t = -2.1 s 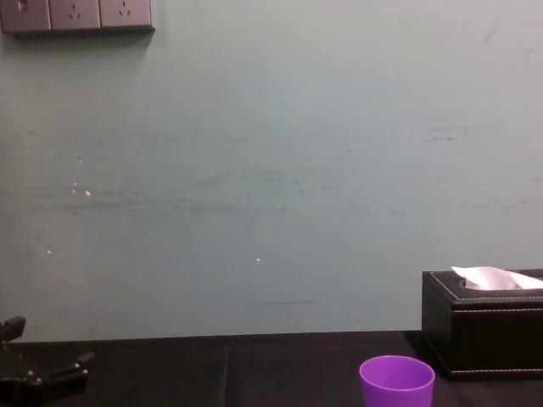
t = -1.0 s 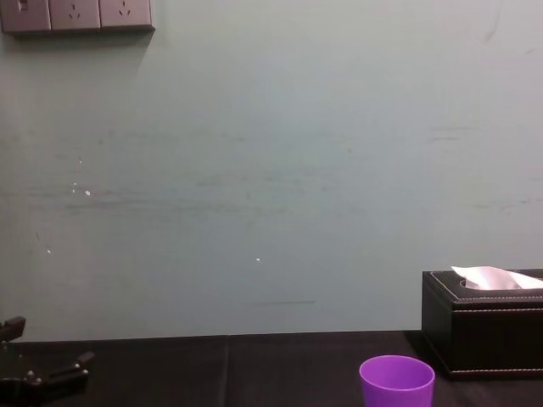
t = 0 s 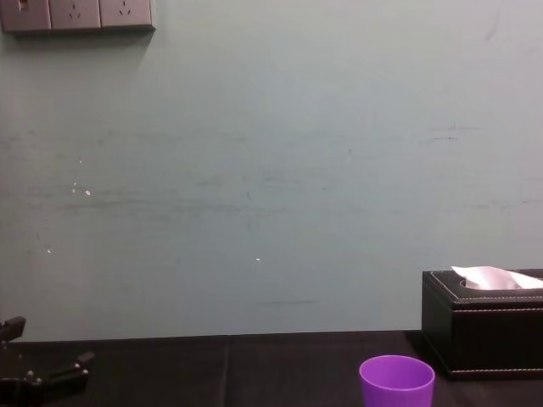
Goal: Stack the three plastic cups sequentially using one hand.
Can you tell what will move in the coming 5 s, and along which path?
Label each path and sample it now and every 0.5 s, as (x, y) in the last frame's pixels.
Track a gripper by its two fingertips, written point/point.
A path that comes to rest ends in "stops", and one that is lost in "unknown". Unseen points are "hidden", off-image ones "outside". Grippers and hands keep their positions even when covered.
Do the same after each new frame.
yellow-green plastic cup: hidden hidden hidden (499, 395) (468, 346) (436, 296) (417, 307) (408, 313) (405, 321) (402, 331) (400, 341)
right gripper: outside outside outside outside outside (405, 284)/(445, 261) (386, 297)/(424, 272) (376, 305)/(414, 279) (373, 315)/(410, 288) (371, 325)/(408, 298) (369, 336)/(405, 308)

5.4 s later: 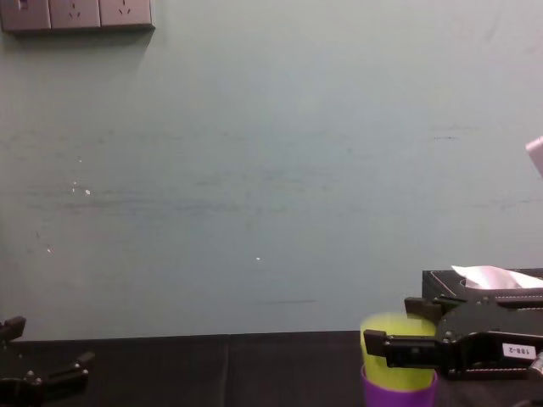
yellow-green plastic cup: (399, 366) (397, 393) stops
right gripper: (367, 342)/(408, 307) (366, 343)/(411, 306) (403, 348)/(443, 309) (424, 405)/(461, 371) outside outside outside outside outside outside outside

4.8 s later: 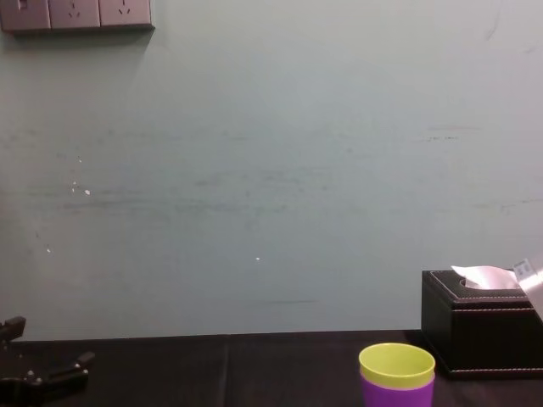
blue plastic cup: hidden hidden hidden hidden (380, 377) (394, 321) (402, 301) (406, 305) (402, 314) (400, 326) (400, 335)
right gripper: outside outside outside outside (349, 376)/(391, 342) (365, 316)/(405, 285) (373, 295)/(411, 267) (377, 299)/(412, 272) (374, 308)/(408, 280) (372, 322)/(406, 293) (372, 332)/(406, 303)

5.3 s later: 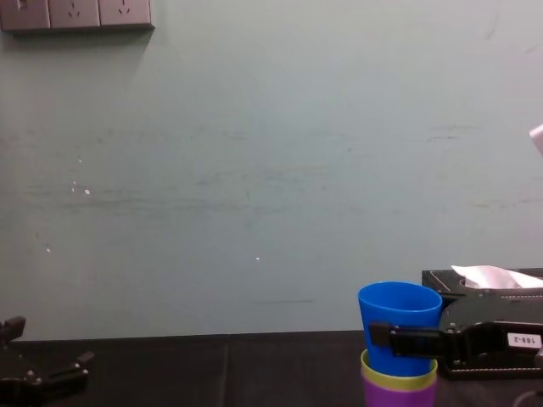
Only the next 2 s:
blue plastic cup: (400, 337) (399, 385) stops
right gripper: (372, 334)/(406, 305) (368, 336)/(411, 301) (376, 331)/(419, 296) (415, 316)/(462, 283) (467, 347)/(520, 315)

